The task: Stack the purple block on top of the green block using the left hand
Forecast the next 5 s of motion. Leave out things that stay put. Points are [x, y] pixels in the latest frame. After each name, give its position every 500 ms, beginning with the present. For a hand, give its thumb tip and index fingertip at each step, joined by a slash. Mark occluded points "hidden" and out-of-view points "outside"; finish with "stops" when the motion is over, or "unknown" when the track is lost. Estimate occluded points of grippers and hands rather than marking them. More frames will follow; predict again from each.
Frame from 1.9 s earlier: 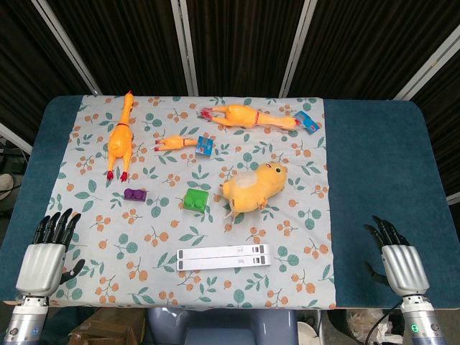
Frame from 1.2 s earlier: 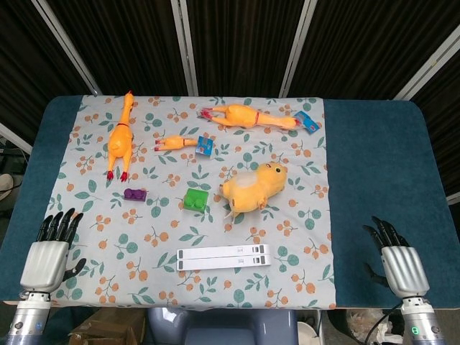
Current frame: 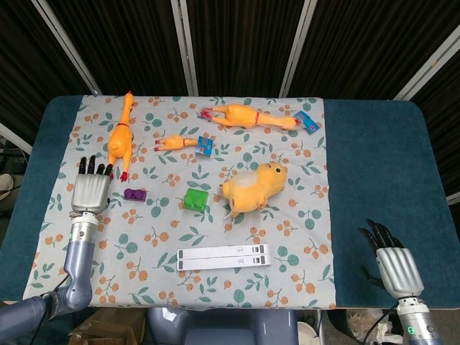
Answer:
purple block: [135, 195] [135, 195] [135, 195] [135, 195] hidden hidden hidden hidden [170, 190] hidden hidden
left robot hand: [108, 201]/[111, 165] [121, 200]/[126, 176] [130, 201]/[137, 183] [134, 201]/[142, 185] [136, 201]/[143, 188] [134, 201]/[139, 189] [134, 201]/[139, 190] [136, 197]/[142, 184] [162, 196]/[170, 180] [181, 198]/[186, 183] [189, 201]/[194, 186]

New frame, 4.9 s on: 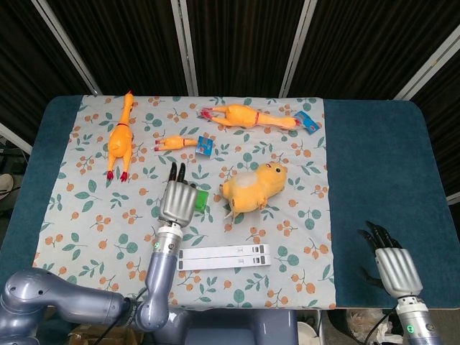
left robot hand: [188, 201]/[193, 186] [192, 201]/[198, 187] [196, 201]/[202, 188] [196, 201]/[203, 188] [197, 203]/[204, 189] [195, 205]/[204, 190] [194, 206]/[204, 190] [197, 207]/[207, 192] [195, 208]/[205, 193] [194, 208]/[204, 193] [193, 208]/[202, 189]

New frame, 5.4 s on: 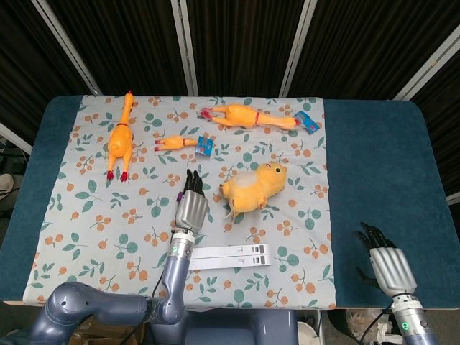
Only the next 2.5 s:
left robot hand: [193, 208]/[201, 180] [198, 206]/[208, 175] [188, 212]/[199, 183] [177, 218]/[188, 193] [180, 217]/[191, 191] [187, 215]/[198, 187]

